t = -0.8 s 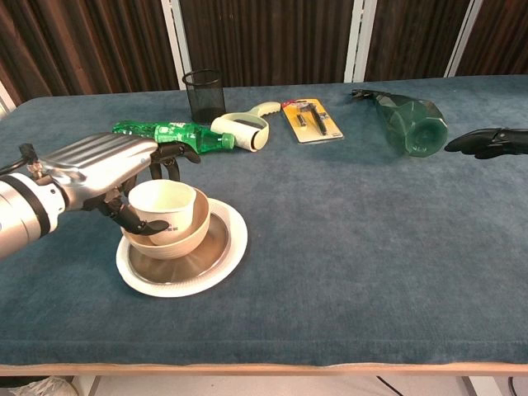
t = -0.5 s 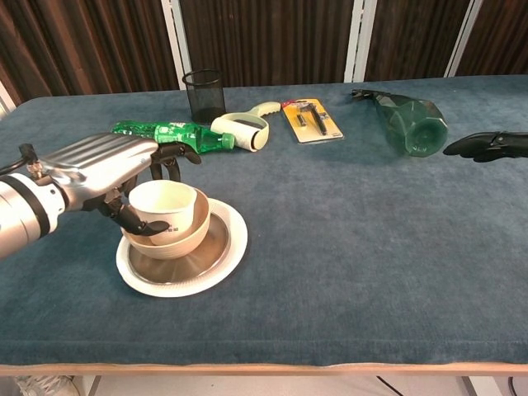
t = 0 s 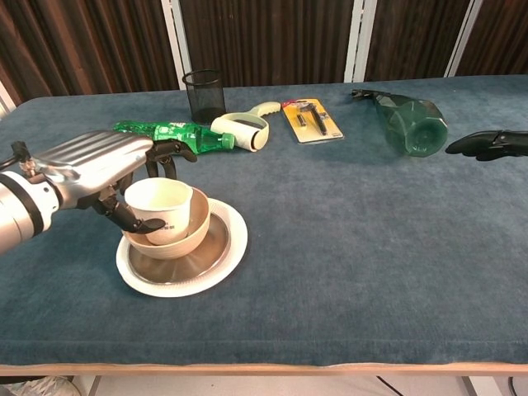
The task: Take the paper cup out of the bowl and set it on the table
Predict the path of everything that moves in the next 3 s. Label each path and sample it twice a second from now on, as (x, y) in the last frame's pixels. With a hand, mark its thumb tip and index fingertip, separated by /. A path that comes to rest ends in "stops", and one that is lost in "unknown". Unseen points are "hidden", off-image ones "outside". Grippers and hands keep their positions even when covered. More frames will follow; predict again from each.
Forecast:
white paper cup: (160, 210) (123, 186) (29, 188) (11, 221) (4, 242) (10, 246) (10, 246)
left robot hand: (164, 223)/(196, 160) (125, 194)/(157, 133) (23, 192)/(59, 129) (9, 228)/(34, 165) (0, 251)/(15, 183) (0, 252)/(10, 179) outside
right robot hand: (477, 158)/(446, 151) (526, 136)/(507, 129) outside outside outside outside outside

